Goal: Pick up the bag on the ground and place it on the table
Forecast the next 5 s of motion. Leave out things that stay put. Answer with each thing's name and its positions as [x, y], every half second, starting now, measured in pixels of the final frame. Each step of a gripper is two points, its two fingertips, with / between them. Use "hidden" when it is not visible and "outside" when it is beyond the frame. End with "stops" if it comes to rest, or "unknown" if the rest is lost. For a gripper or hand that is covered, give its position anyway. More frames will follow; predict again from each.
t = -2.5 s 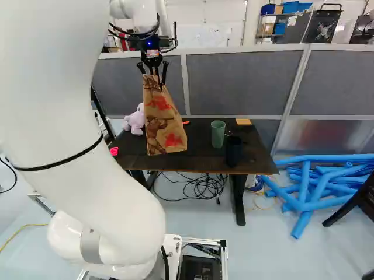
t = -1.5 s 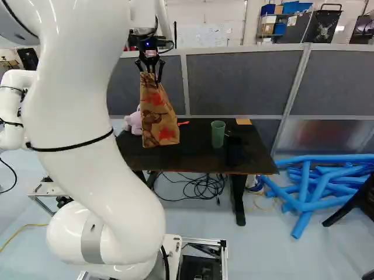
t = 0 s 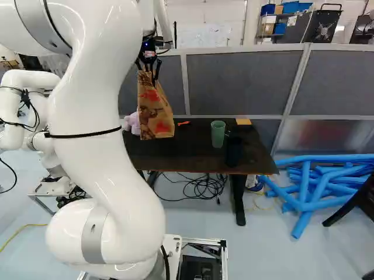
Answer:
brown paper bag with red print: [154, 108] [155, 108] [155, 108] [156, 113] [158, 117] [161, 122] [163, 127] stops
black gripper with orange fingertips: [149, 91]/[153, 91] [149, 91]/[153, 91] [150, 92]/[153, 92] [151, 96]/[154, 96] [154, 103]/[157, 103] [157, 108]/[160, 108] [159, 113]/[162, 113] [160, 117]/[162, 117] [153, 116]/[168, 114] [147, 115]/[173, 113] [147, 115]/[173, 113]

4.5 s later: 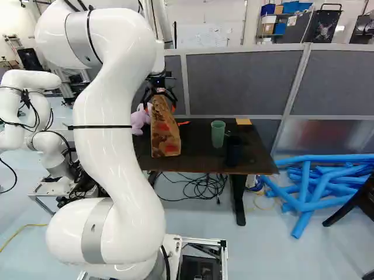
brown paper bag with red print: [165, 127] [165, 127] [165, 127] [165, 127] [165, 127] [165, 127] [165, 127] [165, 126] [165, 124] [166, 122] [167, 119]
black gripper with orange fingertips: [147, 115]/[173, 113] [147, 115]/[173, 113] [147, 115]/[173, 113] [147, 115]/[173, 112] [146, 112]/[173, 111] [144, 109]/[171, 107] [140, 104]/[169, 102] [139, 101]/[169, 99] [138, 99]/[168, 98] stops

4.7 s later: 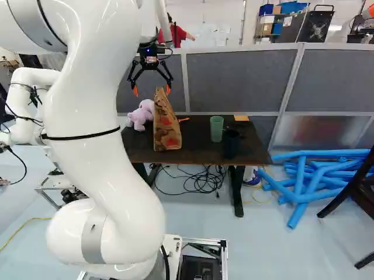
brown paper bag with red print: [166, 121] [168, 118] [171, 114] [172, 112] stops
black gripper with orange fingertips: [137, 97]/[168, 95] [137, 97]/[168, 95] [137, 97]/[168, 95] [137, 97]/[168, 95] [137, 97]/[168, 95] [139, 99]/[169, 96] [142, 102]/[171, 99] [146, 106]/[174, 103] [151, 111]/[178, 107] [155, 117]/[182, 112] [159, 121]/[184, 116]

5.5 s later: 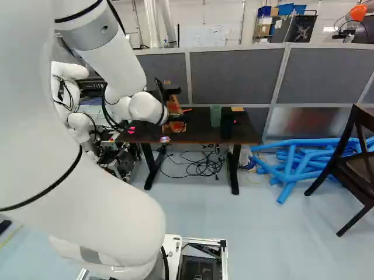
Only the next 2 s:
black gripper with orange fingertips: [158, 124]/[184, 120] [155, 127]/[183, 123] [153, 131]/[182, 127] [151, 135]/[181, 131] [150, 138]/[180, 133]

